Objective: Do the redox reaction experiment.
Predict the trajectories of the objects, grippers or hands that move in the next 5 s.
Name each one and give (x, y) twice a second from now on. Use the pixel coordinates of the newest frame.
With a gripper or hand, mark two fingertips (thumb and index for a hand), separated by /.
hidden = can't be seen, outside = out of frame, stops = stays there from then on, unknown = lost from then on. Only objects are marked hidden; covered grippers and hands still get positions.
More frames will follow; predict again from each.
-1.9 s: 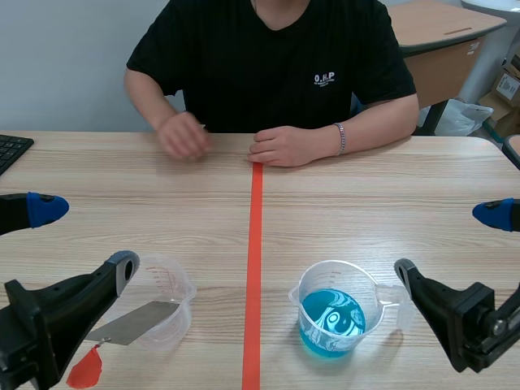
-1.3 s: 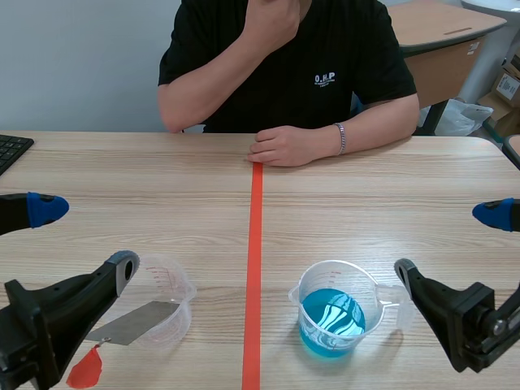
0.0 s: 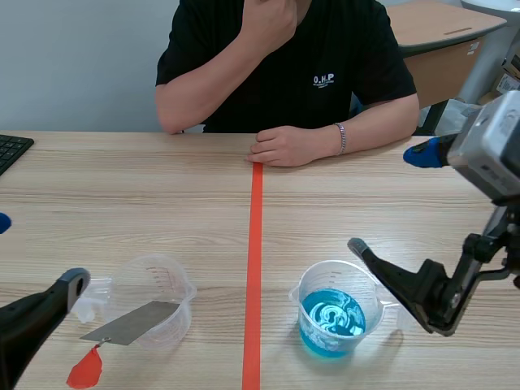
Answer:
metal plate with red tag: (123, 331) (123, 331) (123, 331) (123, 331) (123, 331) (123, 331) (123, 331) hidden hidden (148, 257) (128, 227)
hand on the left: (276, 0)/(288, 0) (288, 28)/(300, 38) (297, 91)/(307, 99) (300, 104)/(309, 112) (301, 106)/(310, 113) (302, 106)/(311, 114) (302, 106)/(311, 114) (304, 106)/(312, 112) (308, 105)/(313, 112) stops
robot's left gripper: (3, 227)/(74, 270) outside outside outside outside stops
robot's right gripper: (354, 242)/(405, 161) (266, 282)/(304, 181) (209, 348)/(234, 231) (166, 384)/(188, 263) outside/(128, 278) outside/(90, 286) (61, 383)/(78, 306) (72, 346)/(75, 330) (105, 278)/(106, 275) (114, 215)/(116, 213) (86, 181)/(88, 178)

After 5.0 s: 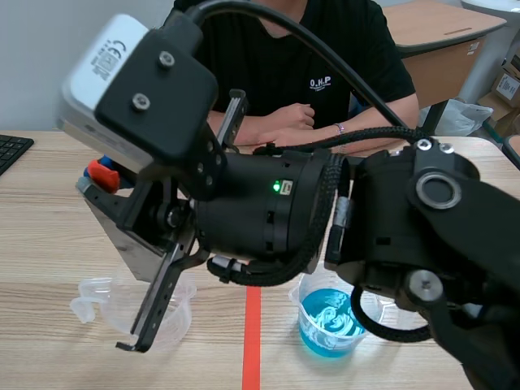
metal plate with red tag: (128, 227) (159, 189) (203, 169) (267, 178) (325, 193) (366, 218) (371, 228) (374, 221) stops
robot's left gripper: outside outside outside outside outside outside outside outside outside outside (64, 247)/(64, 247)
robot's right gripper: (86, 181)/(88, 178) (93, 131)/(95, 128) (199, 101)/(200, 98) (273, 93)/(275, 90) (324, 118)/(326, 115) (377, 146)/(379, 142) (376, 172)/(377, 169) (376, 172)/(377, 168) (385, 175)/(386, 171) stops

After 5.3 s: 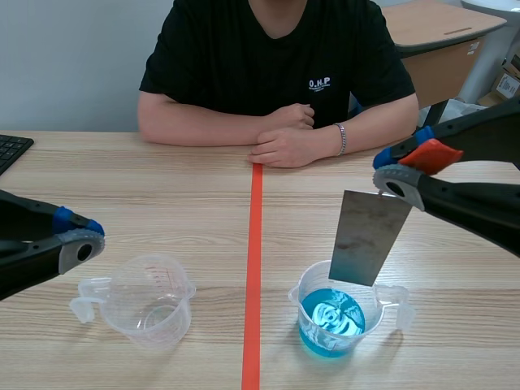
hand on the left: (308, 105)/(313, 112) (308, 105)/(313, 112) (308, 105)/(313, 112) (309, 106)/(315, 115) (313, 110)/(322, 124) (316, 115)/(328, 132) (318, 117)/(333, 136) stops
robot's left gripper: (96, 231)/(96, 231) (141, 254)/(141, 254) (242, 254)/(242, 254) (283, 266)/(283, 266) (317, 272)/(317, 272) (316, 266)/(316, 266) (316, 266)/(316, 266) (316, 266)/(316, 266) (288, 274)/(288, 274) (195, 262)/(195, 262) (98, 304)/(98, 304)

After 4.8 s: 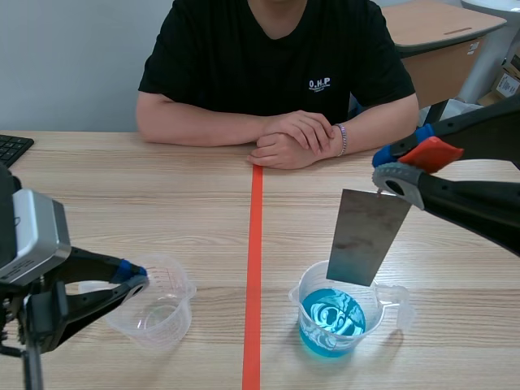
metal plate with red tag: (374, 222) (370, 219) (356, 246) (342, 273) (336, 287) (334, 292) (333, 297) (333, 297) (354, 269) (361, 268) (360, 255)
robot's left gripper: (143, 276)/(143, 276) (26, 332)/(26, 332) outside outside outside stops
robot's right gripper: (385, 172)/(386, 168) (386, 167)/(386, 163) (378, 197)/(378, 193) (356, 225)/(357, 222) (336, 257)/(336, 255) (334, 257)/(335, 254) (334, 257)/(335, 254) (334, 257)/(335, 254) (359, 231)/(360, 228) (371, 231)/(371, 228) (371, 213)/(372, 209)

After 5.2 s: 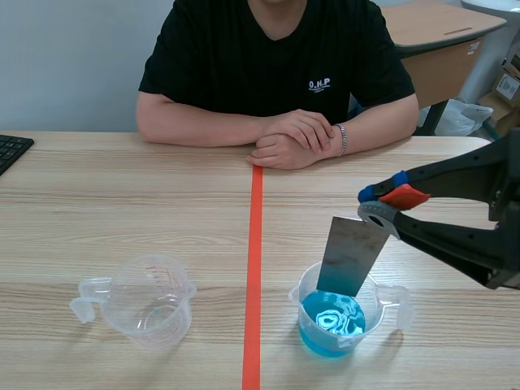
metal plate with red tag: (357, 247) (353, 223) (358, 209) (370, 210) (365, 210) stops
robot's left gripper: outside outside outside outside outside (32, 292)/(32, 292) (145, 273)/(145, 273) (251, 266)/(251, 266) (265, 266)/(265, 266) (286, 262)/(286, 262) (290, 261)/(290, 261)
robot's right gripper: (368, 207)/(369, 203) (365, 167)/(366, 163) (355, 155)/(356, 151) (375, 152)/(376, 148) stops

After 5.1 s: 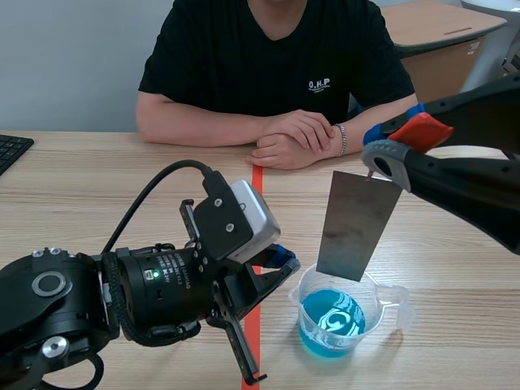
metal plate with red tag: (366, 210) (366, 210) (366, 210) (369, 214) (373, 219) (366, 242) (360, 266) (350, 277) (343, 286) stops
robot's left gripper: (290, 261)/(290, 261) (290, 261)/(290, 261) (265, 278)/(265, 278) (161, 302)/(161, 302) (23, 366)/(23, 366) outside outside outside outside outside outside
robot's right gripper: (374, 151)/(375, 147) (374, 151)/(375, 147) (374, 151)/(375, 147) (374, 151)/(375, 148) (386, 161)/(387, 157) (380, 198)/(381, 195) (371, 221)/(371, 218) (354, 235)/(354, 233) (347, 248)/(347, 246) stops

